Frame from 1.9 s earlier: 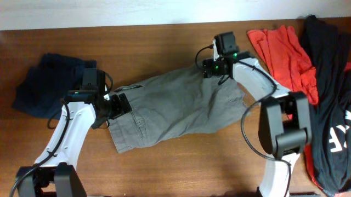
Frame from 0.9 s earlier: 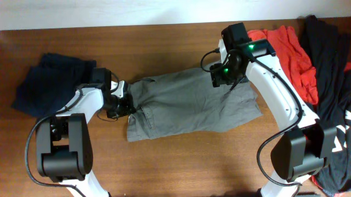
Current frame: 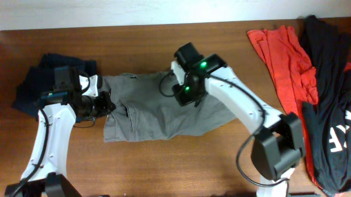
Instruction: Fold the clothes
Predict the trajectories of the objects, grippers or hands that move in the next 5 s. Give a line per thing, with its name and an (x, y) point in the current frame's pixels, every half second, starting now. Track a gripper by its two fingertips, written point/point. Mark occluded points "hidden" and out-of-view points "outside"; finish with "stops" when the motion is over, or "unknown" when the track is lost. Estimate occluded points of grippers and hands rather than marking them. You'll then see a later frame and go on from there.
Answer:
grey shorts: (167, 106) (160, 100) (154, 91) (148, 93) (142, 98) (138, 102) (145, 103) (151, 105) (157, 106) (167, 106) (183, 104)
robot's left gripper: (114, 107)/(115, 107) (114, 99)/(115, 98) (115, 87)/(115, 86) (107, 88)/(107, 87) (105, 88)/(106, 87) (106, 86)/(106, 85) (113, 90)/(113, 90) (132, 90)/(133, 90) (165, 87)/(166, 87) (139, 73)/(157, 68) (128, 76)/(136, 73)
robot's right gripper: (180, 100)/(182, 99) (158, 119)/(160, 118) (147, 117)/(149, 116) (154, 93)/(158, 92) (151, 83)/(153, 82) (126, 111)/(129, 110) (173, 80)/(177, 80) (189, 106)/(192, 106) (187, 107)/(189, 107) (198, 109)/(199, 109) (206, 87)/(207, 87)

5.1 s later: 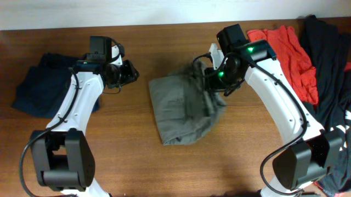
grey shorts: (186, 104) (191, 107) (191, 107) (192, 112) (191, 111) (191, 111) (171, 104) (123, 86) (73, 72) (59, 63) (54, 56)
robot's left gripper: (131, 77)/(138, 74) (142, 64)/(149, 63) (156, 80)/(162, 80) (151, 119)/(151, 119) (143, 92)/(163, 91) (156, 82)/(175, 89) (171, 98)/(179, 101) (137, 89)/(137, 89) (56, 67)/(58, 67) (41, 54)/(43, 54) (33, 50)/(35, 50)
robot's right gripper: (205, 88)/(210, 88) (208, 90)/(208, 90) (204, 119)/(205, 119) (215, 104)/(218, 104) (218, 104)/(221, 103) (218, 104)/(221, 103) (218, 104)/(221, 104) (237, 78)/(241, 78) (245, 81)/(249, 80) stops

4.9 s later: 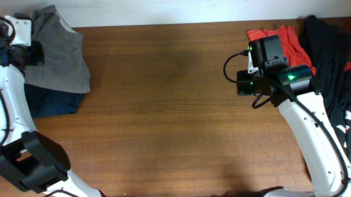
grey shorts: (56, 56) (48, 57) (44, 80) stops
robot's left gripper: (35, 49)/(37, 49) (25, 55)/(27, 55) outside/(3, 82) (35, 60)/(63, 55) (105, 80)/(131, 84) (76, 95)/(111, 98) (73, 126)/(110, 130) (80, 147)/(114, 152) stops
robot's right gripper: (245, 82)/(250, 82) (245, 82)/(250, 82) (245, 82)/(250, 82) (233, 82)/(263, 80) (234, 90)/(265, 89) (256, 114)/(290, 117) (258, 126)/(290, 130) (259, 127)/(291, 132) (265, 121)/(296, 125) (250, 114)/(279, 115) (243, 119)/(271, 118)

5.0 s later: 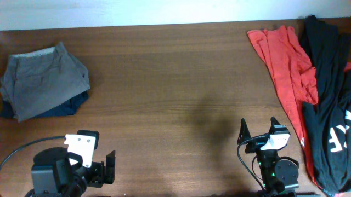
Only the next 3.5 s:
robot's left gripper: (80, 148)/(114, 153) (80, 148)/(114, 153) (88, 142)/(121, 149) (90, 119)/(123, 123) (96, 124)/(127, 128) stops

